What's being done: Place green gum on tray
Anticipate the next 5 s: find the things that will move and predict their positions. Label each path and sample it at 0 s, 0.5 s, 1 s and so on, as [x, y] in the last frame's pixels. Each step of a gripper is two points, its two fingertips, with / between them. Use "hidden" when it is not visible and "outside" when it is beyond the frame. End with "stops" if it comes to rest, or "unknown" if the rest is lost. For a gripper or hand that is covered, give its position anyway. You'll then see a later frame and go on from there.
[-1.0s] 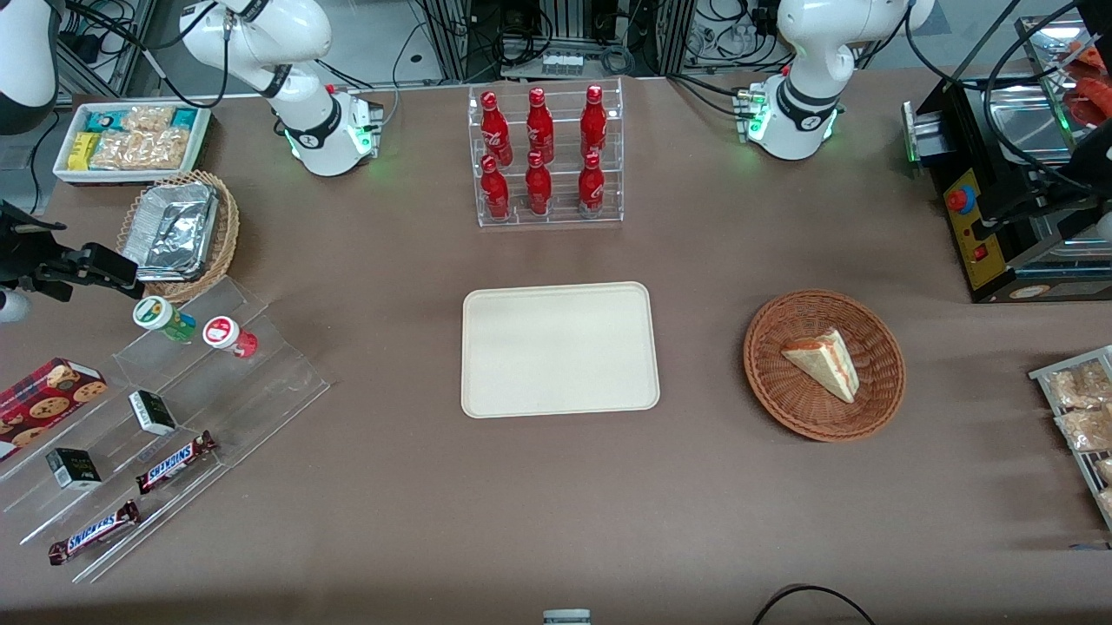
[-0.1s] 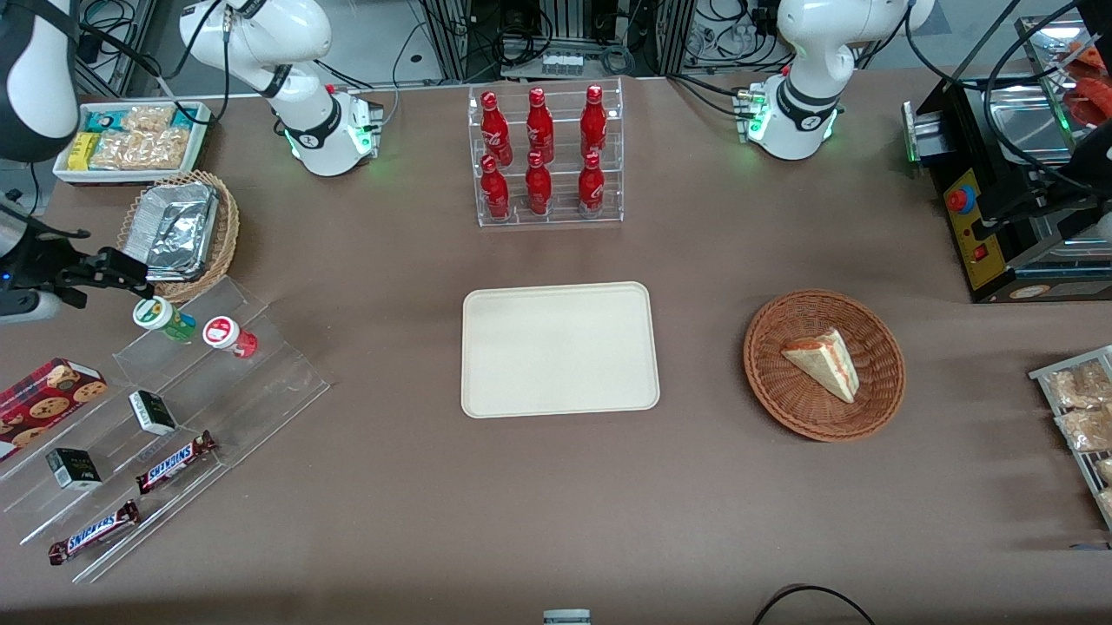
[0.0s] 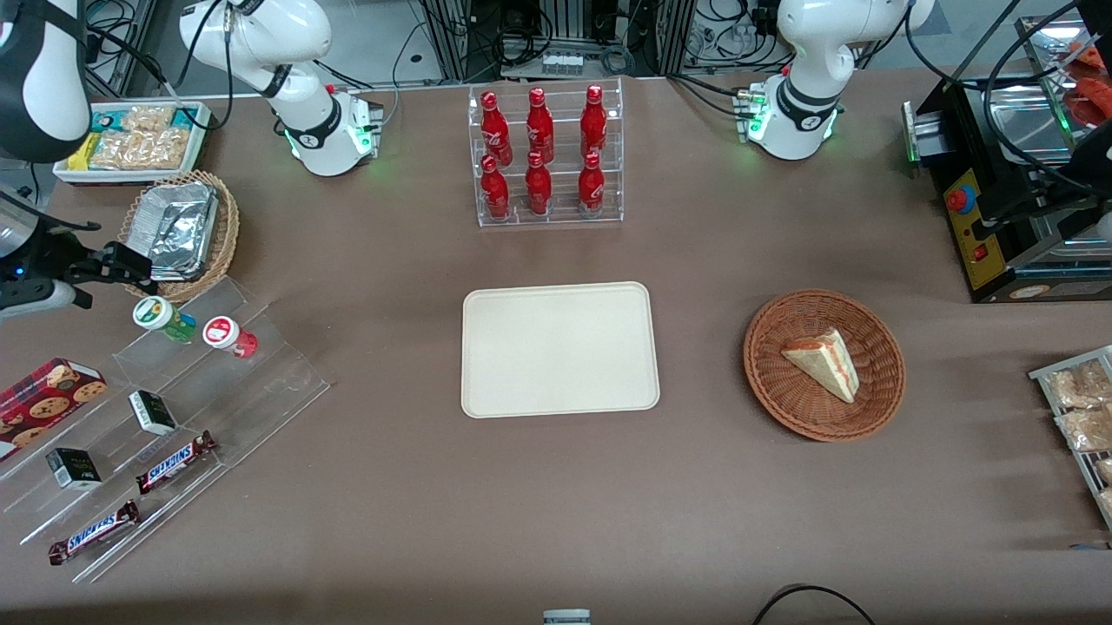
green gum bottle: [163, 318] [163, 318] [163, 318] [163, 318] [178, 317] [219, 315] [261, 314] [290, 312] hidden hidden hidden
gripper: [95, 303]/[154, 291] [112, 319]/[166, 296] [131, 325]/[183, 300] [129, 326]/[180, 301] [142, 326]/[173, 310] [127, 317]/[160, 299] [177, 307]/[213, 291] [301, 314]/[337, 306] [418, 327]/[452, 326] [499, 332]/[530, 335] [535, 337]/[563, 340]

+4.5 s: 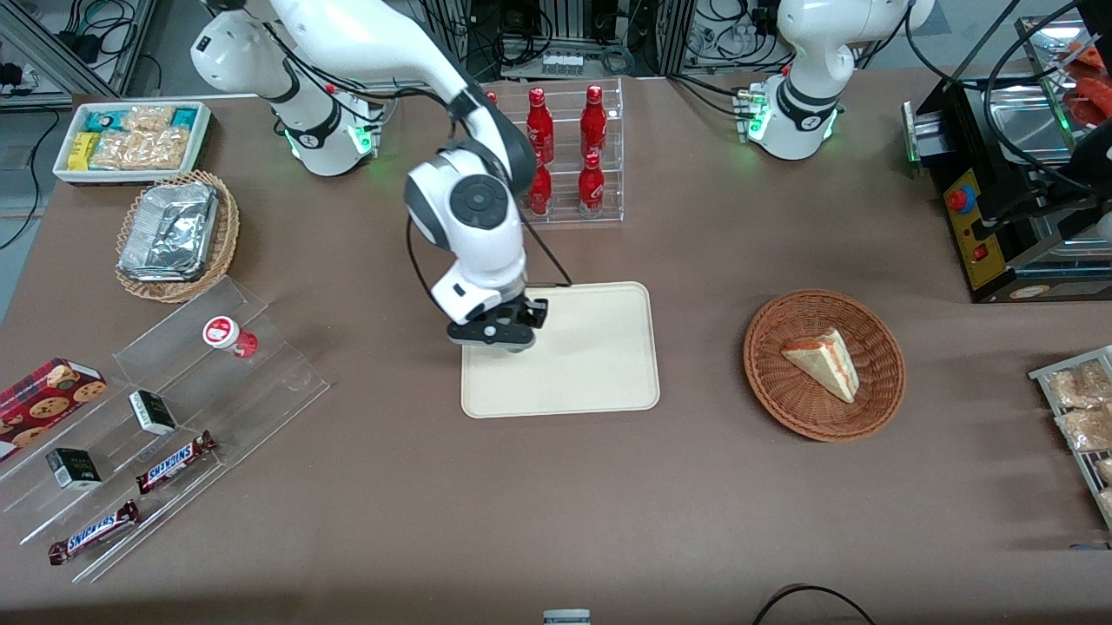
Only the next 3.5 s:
gripper: [495, 331]/[526, 333] [533, 337]/[562, 339] [543, 336]/[571, 338] [532, 338]/[579, 342] [501, 326]/[552, 329] [410, 279]/[469, 279] [245, 273]/[307, 270] [108, 262]/[168, 260]

